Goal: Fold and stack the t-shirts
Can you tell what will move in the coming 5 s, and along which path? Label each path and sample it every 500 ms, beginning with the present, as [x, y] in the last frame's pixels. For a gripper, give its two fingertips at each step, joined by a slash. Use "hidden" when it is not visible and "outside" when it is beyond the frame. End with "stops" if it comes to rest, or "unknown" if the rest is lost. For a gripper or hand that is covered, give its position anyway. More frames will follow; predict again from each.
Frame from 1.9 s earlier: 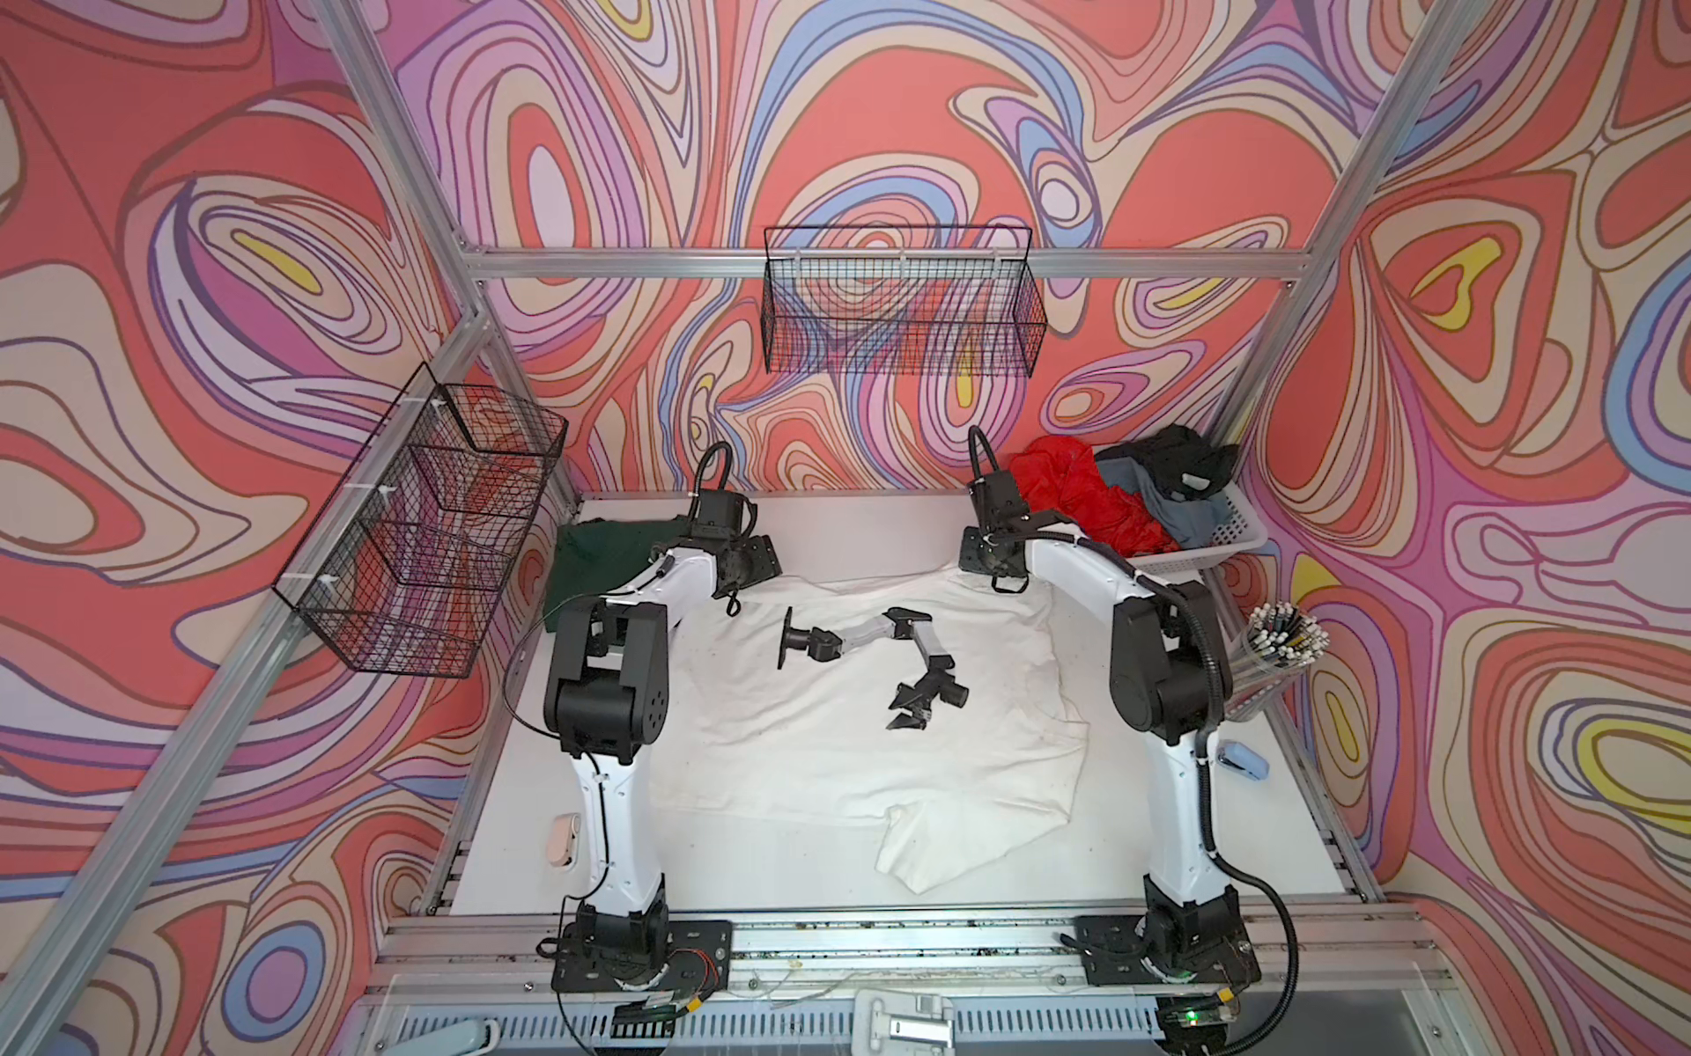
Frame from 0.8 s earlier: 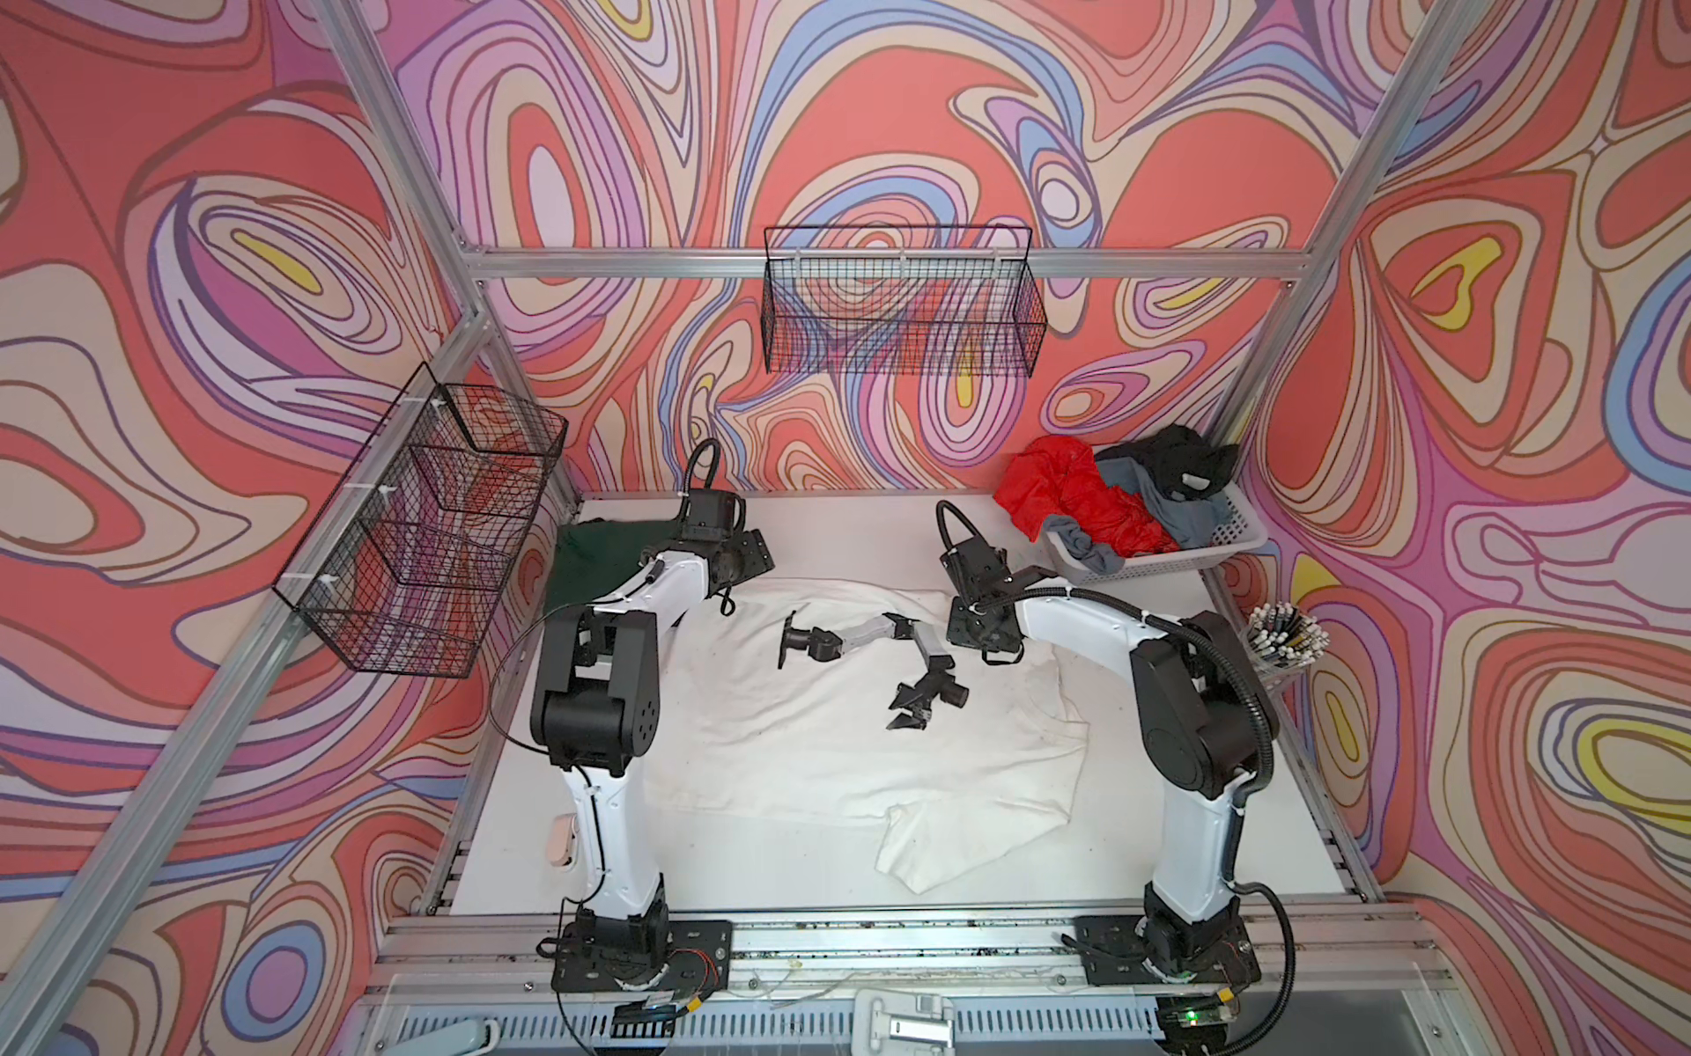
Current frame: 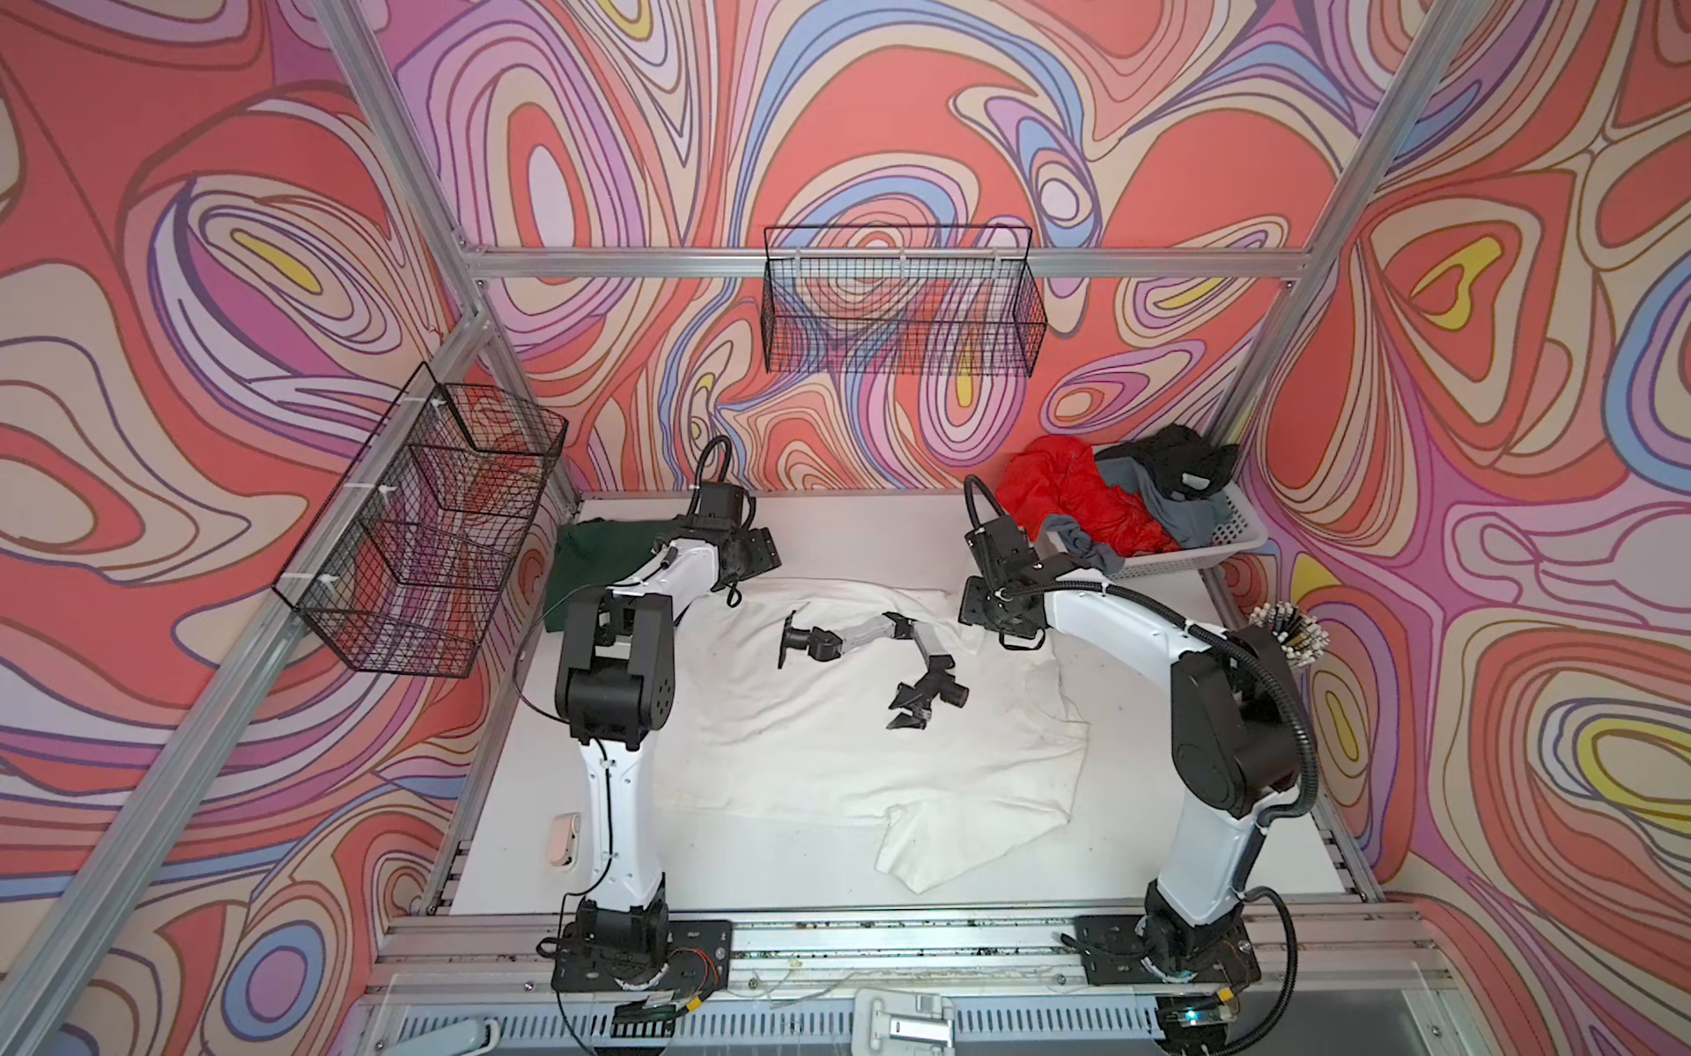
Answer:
robot's left gripper: [734, 569]/[774, 553] [736, 582]/[774, 573] [740, 585]/[769, 579] [757, 581]/[758, 580] stops
robot's right gripper: [968, 610]/[1005, 618] [978, 611]/[1014, 620] [992, 614]/[1028, 623] [995, 610]/[1031, 619] [1005, 592]/[1041, 602] [1000, 583]/[1027, 591] [999, 581]/[1013, 584] [1008, 578]/[1008, 578] [1029, 571]/[1029, 571] [1026, 598]/[1026, 598] [1048, 629]/[1048, 629]

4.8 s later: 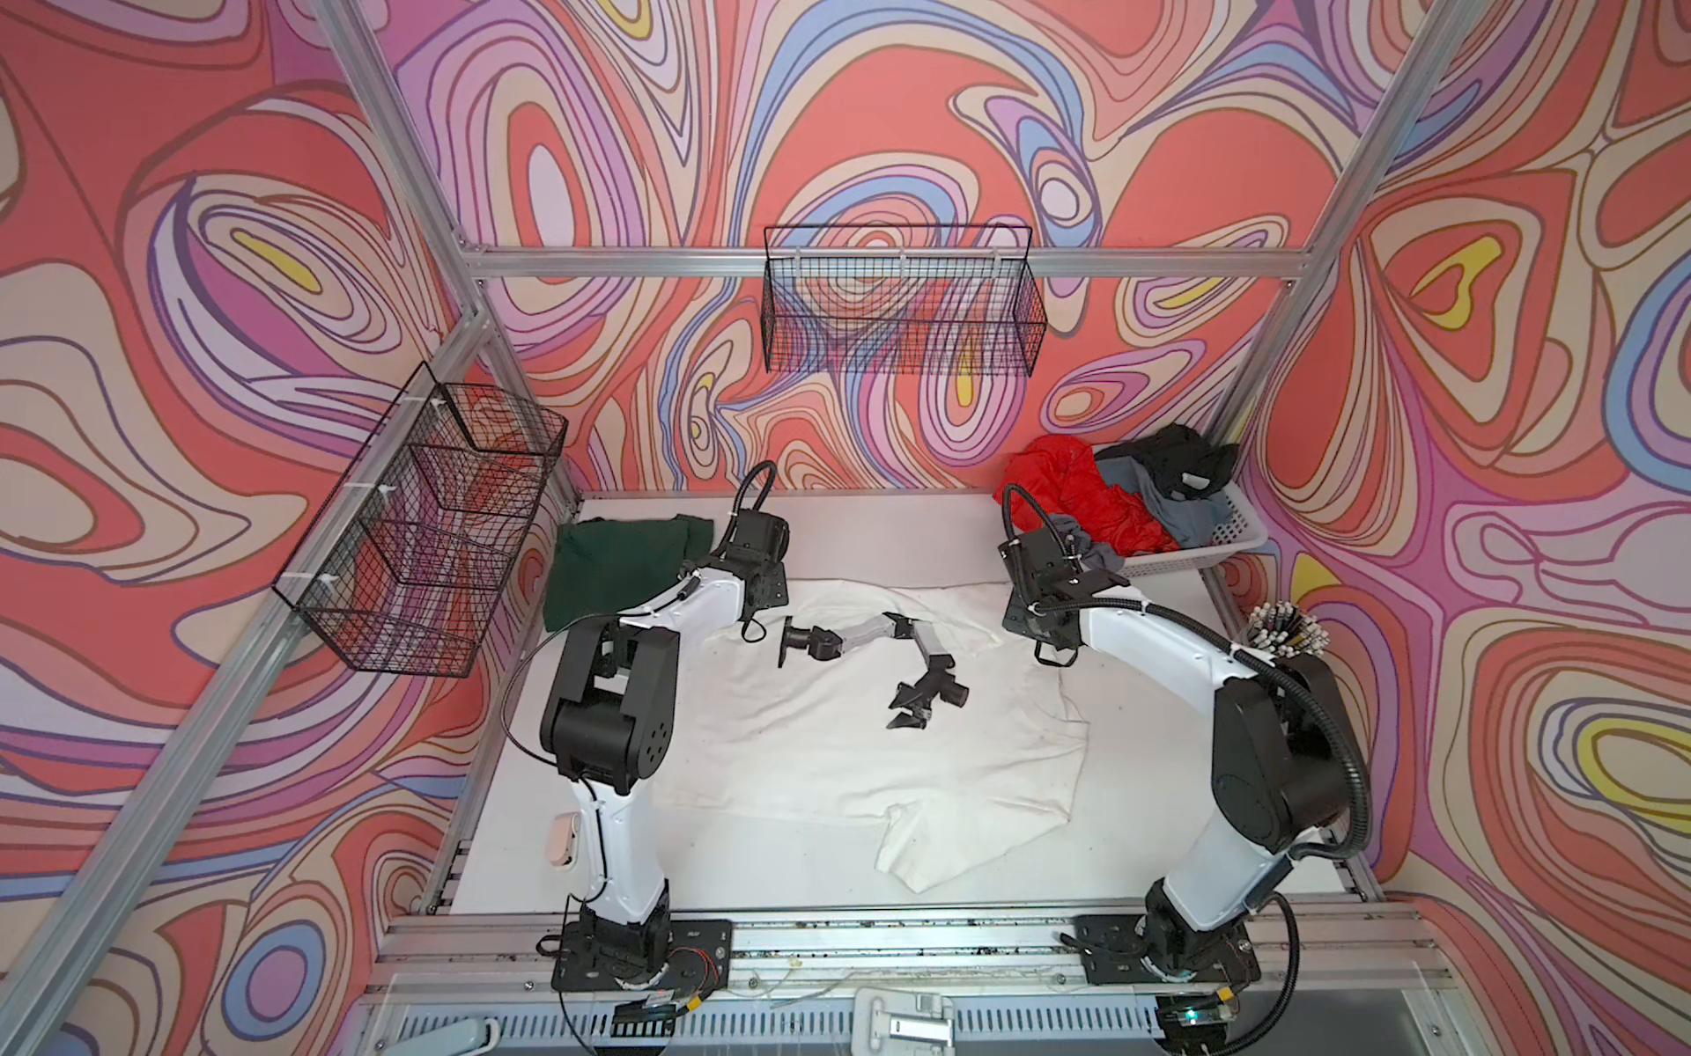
robot's left gripper: [757, 588]/[758, 588] [756, 594]/[757, 594] [715, 612]/[751, 605] [698, 594]/[729, 576] [725, 593]/[753, 579] [736, 595]/[749, 589] [744, 592]/[744, 592] [723, 555]/[724, 554] [708, 587]/[709, 586] [683, 615]/[709, 603] [670, 647]/[692, 634]
robot's right gripper: [1039, 619]/[1039, 619] [1050, 655]/[1050, 655] [1048, 689]/[1048, 689] [1051, 706]/[1051, 706] [1051, 707]/[1051, 707] [1051, 705]/[1051, 705] [1047, 688]/[1047, 688] [1053, 671]/[1053, 671] [1068, 670]/[1068, 670] [1076, 689]/[1076, 689] [1072, 688]/[1072, 688]

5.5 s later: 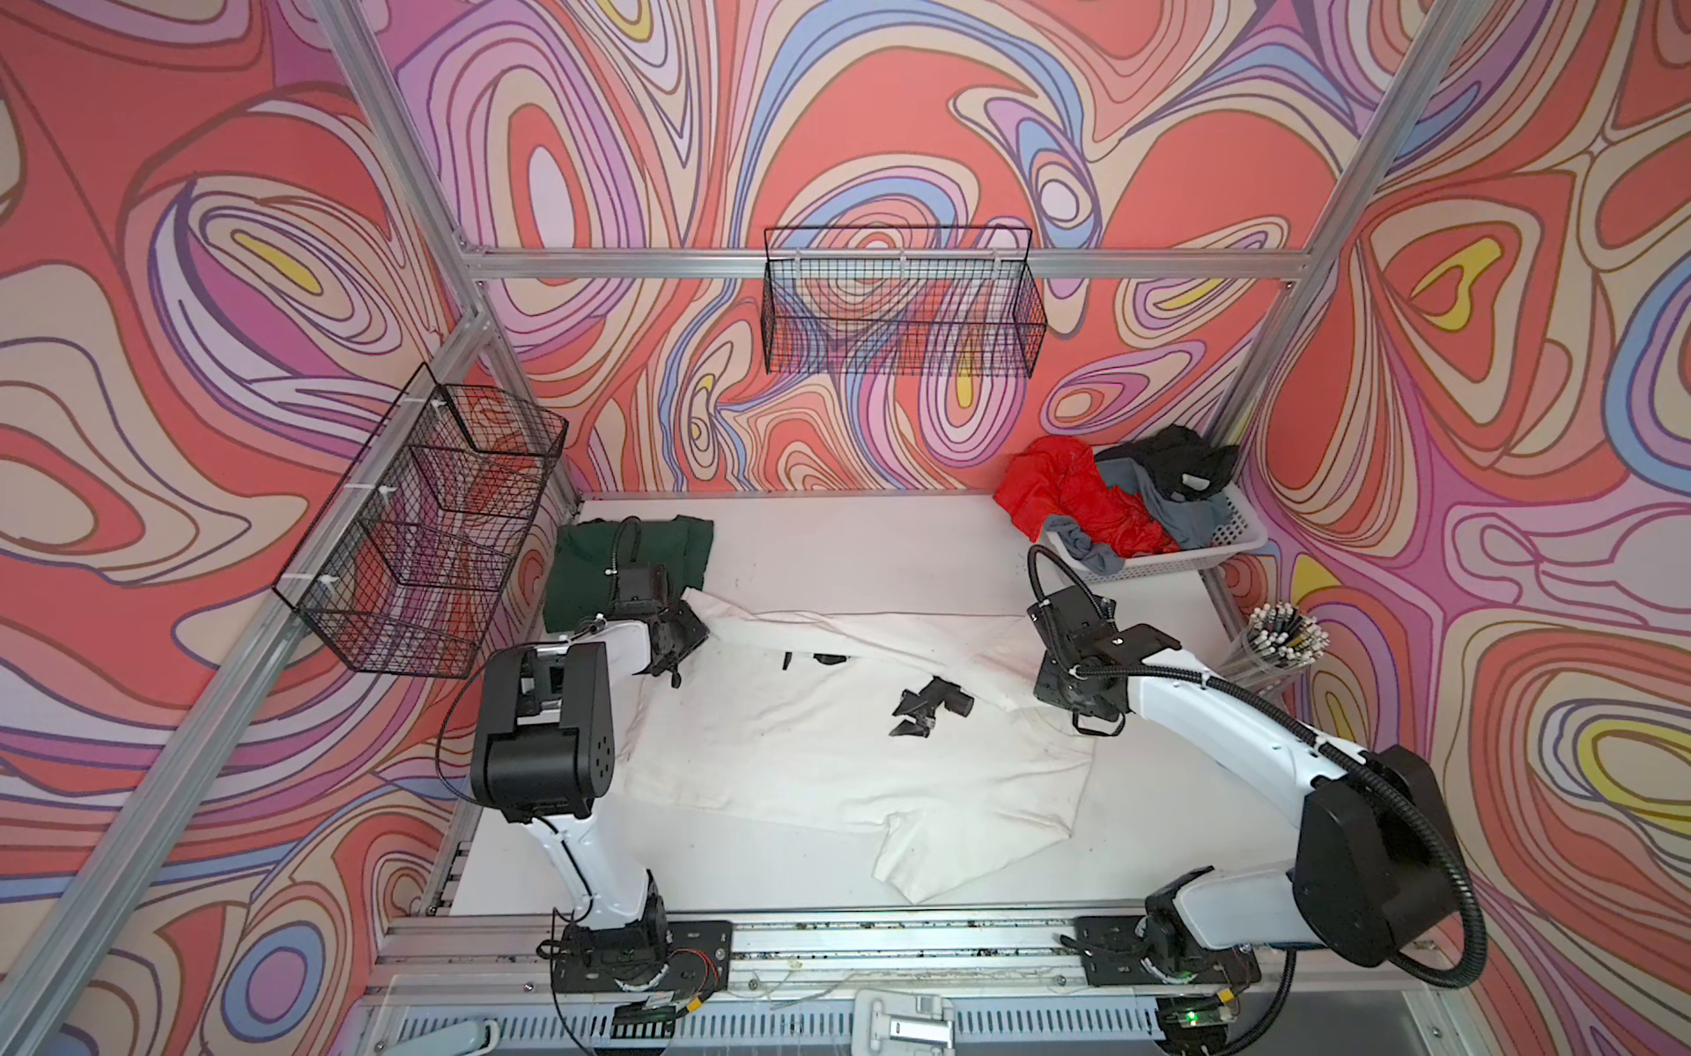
robot's left gripper: [684, 643]/[699, 629] [693, 630]/[703, 622] [695, 613]/[696, 612] [679, 602]/[680, 601] [675, 614]/[676, 613] [677, 638]/[678, 638] [647, 640]/[668, 622] [672, 617]/[702, 600] [687, 614]/[721, 598] [695, 619]/[720, 607] [709, 617]/[710, 617]
robot's right gripper: [1070, 690]/[1070, 690] [1070, 691]/[1070, 691] [1071, 677]/[1071, 677] [1078, 657]/[1078, 657] [1086, 691]/[1086, 691] [1071, 731]/[1071, 731] [1037, 675]/[1076, 689] [1045, 631]/[1066, 636] [1043, 623]/[1062, 627] [1054, 622]/[1054, 622] [1059, 621]/[1059, 621]

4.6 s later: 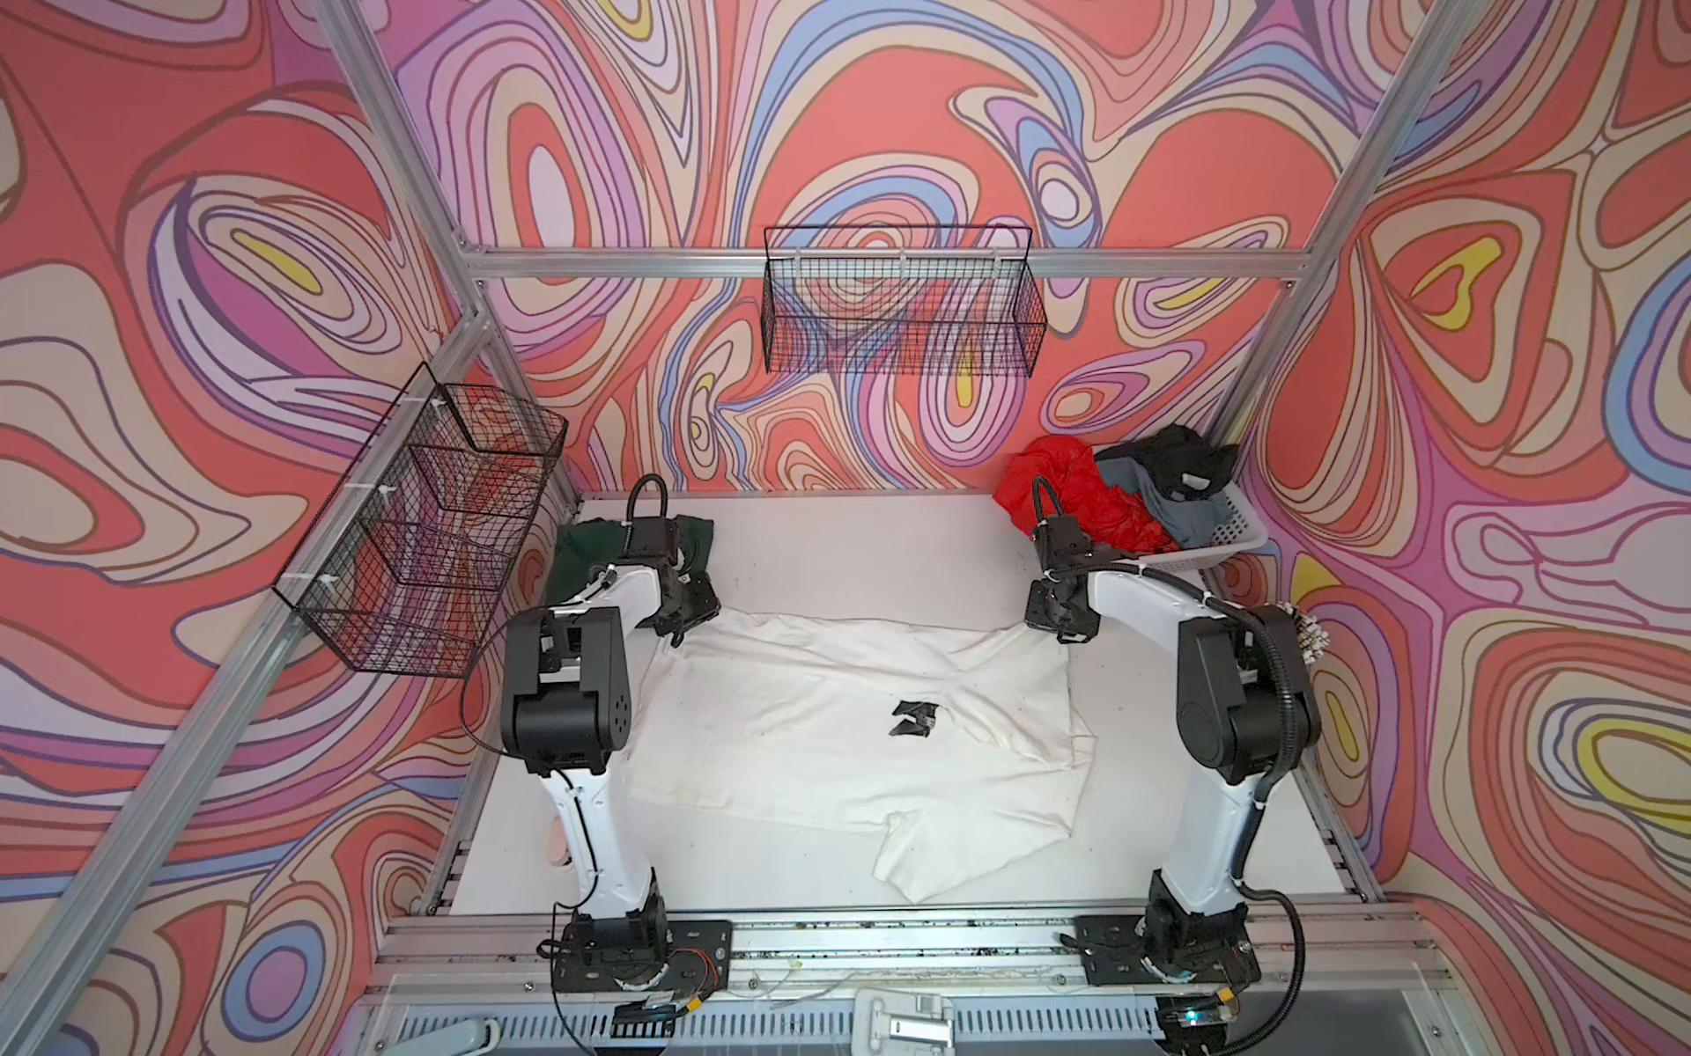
robot's left gripper: [701, 617]/[717, 609] [709, 618]/[709, 617] [704, 621]/[705, 621] [697, 626]/[708, 620] [682, 617]/[722, 595] [673, 625]/[715, 602] [665, 651]/[713, 623] [643, 703]/[700, 665] [643, 767]/[700, 724] [651, 829]/[709, 785] [660, 818]/[703, 784]
robot's right gripper: [1055, 622]/[1055, 622] [1065, 621]/[1065, 621] [1075, 632]/[1075, 632] [1067, 632]/[1100, 647] [1046, 659]/[1064, 667] [1035, 623]/[1035, 623] [1015, 612]/[1041, 621] [1036, 599]/[1083, 618] [1051, 690]/[1103, 708] [1044, 770]/[1084, 783] [1043, 785]/[1078, 799]

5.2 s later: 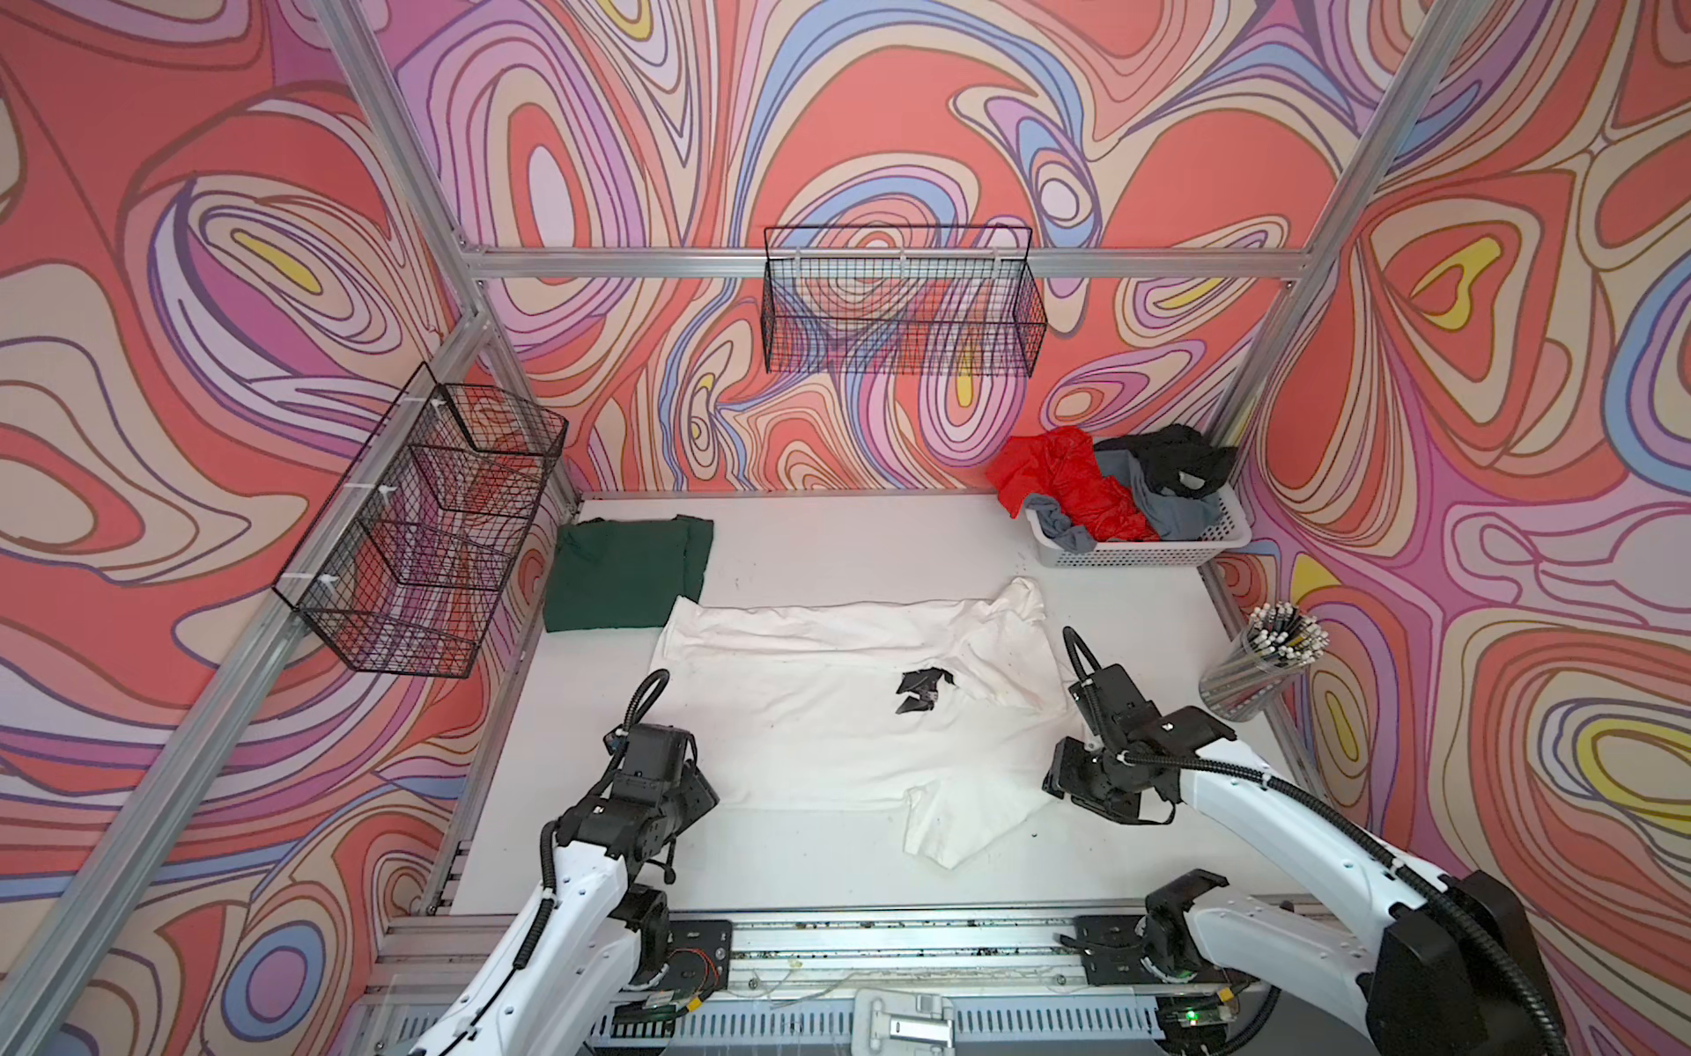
robot's left gripper: [664, 816]/[701, 786] [674, 807]/[700, 786] [685, 799]/[699, 788] [693, 791]/[694, 790] [693, 791]/[695, 791] [657, 805]/[692, 779] [670, 797]/[685, 786] [693, 753]/[694, 753] [703, 741]/[704, 741] stops
robot's right gripper: [1046, 787]/[1080, 801] [1048, 804]/[1077, 818] [1056, 802]/[1062, 805] [1060, 795]/[1060, 795] [1060, 769]/[1060, 769] [1054, 720]/[1054, 720] [1046, 703]/[1046, 703] [1034, 748]/[1060, 760] [1040, 799]/[1061, 810] [1041, 797]/[1041, 797] [1052, 760]/[1052, 760]

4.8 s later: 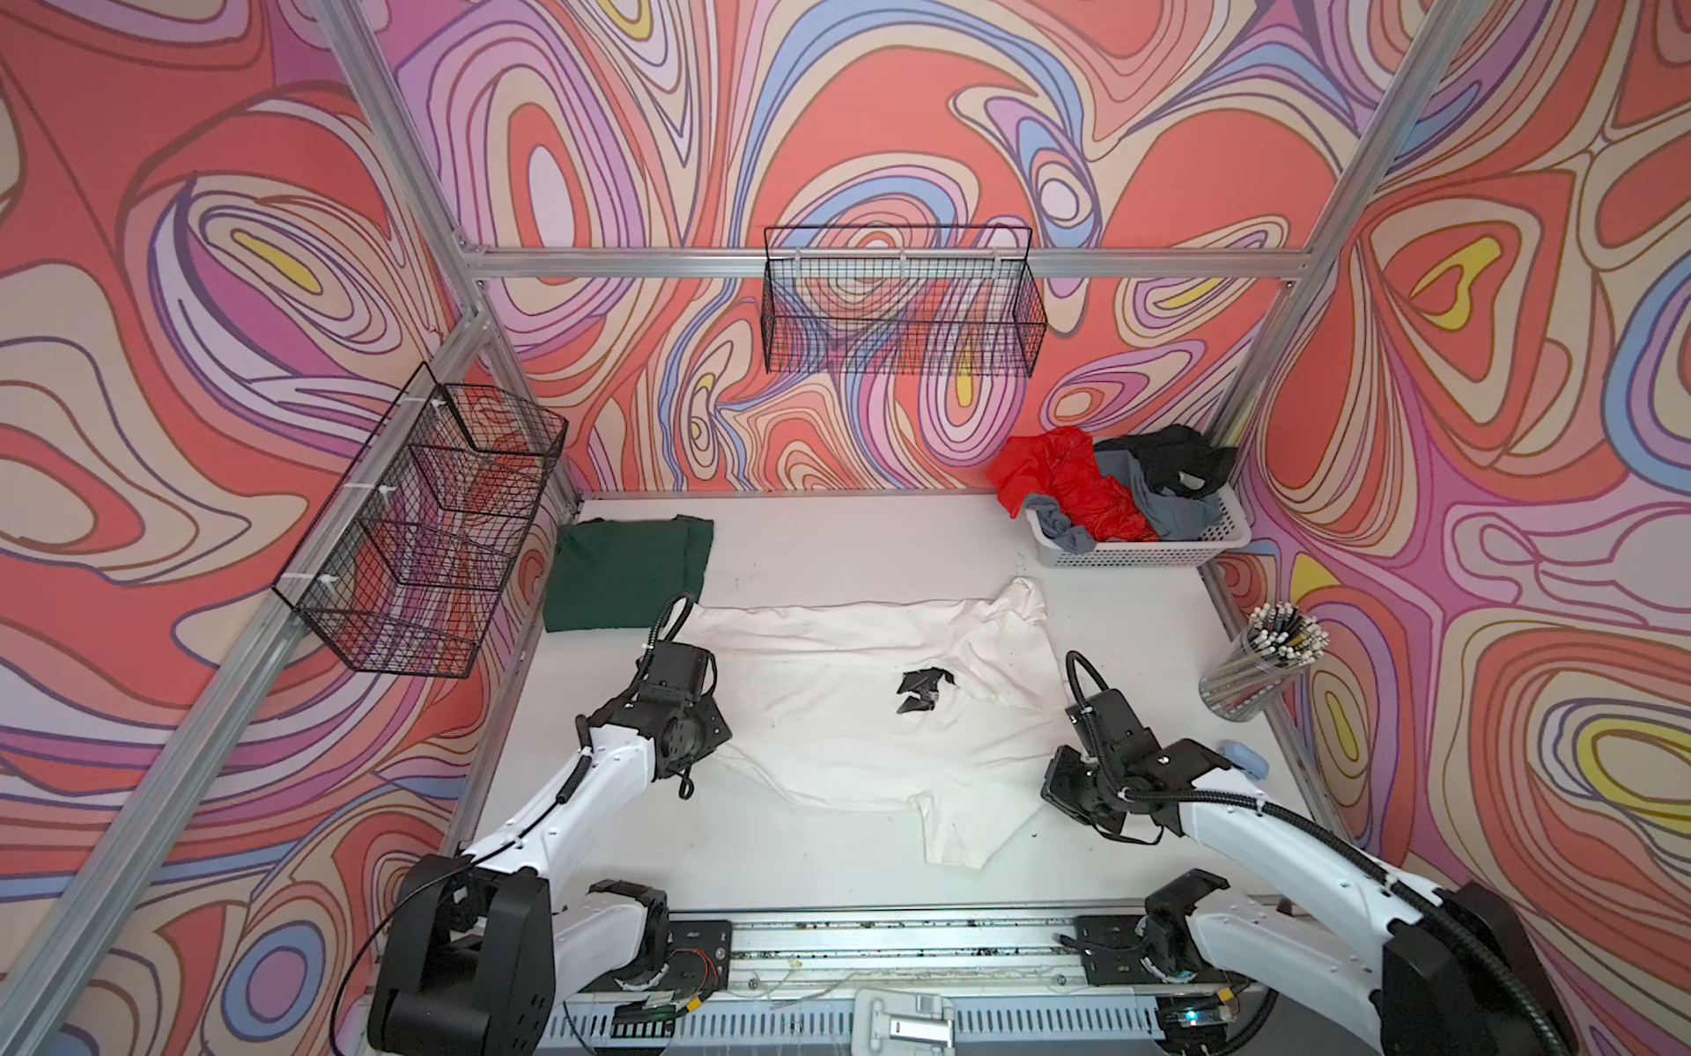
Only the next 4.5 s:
white t-shirt with black print: [877, 705] [877, 688] [877, 674] [876, 662] stops
robot's left gripper: [702, 737]/[703, 736] [699, 727]/[700, 726] [704, 697]/[706, 696] [701, 682]/[702, 682] [700, 667]/[701, 667] [699, 665]/[700, 665] [695, 666]/[695, 665] [682, 683]/[683, 683] [687, 670]/[688, 669] [638, 637]/[678, 626]
robot's right gripper: [1050, 795]/[1050, 795] [1051, 726]/[1051, 726] [1048, 696]/[1048, 696] [1055, 665]/[1055, 665] [1044, 654]/[1044, 654] [1037, 645]/[1037, 645] stops

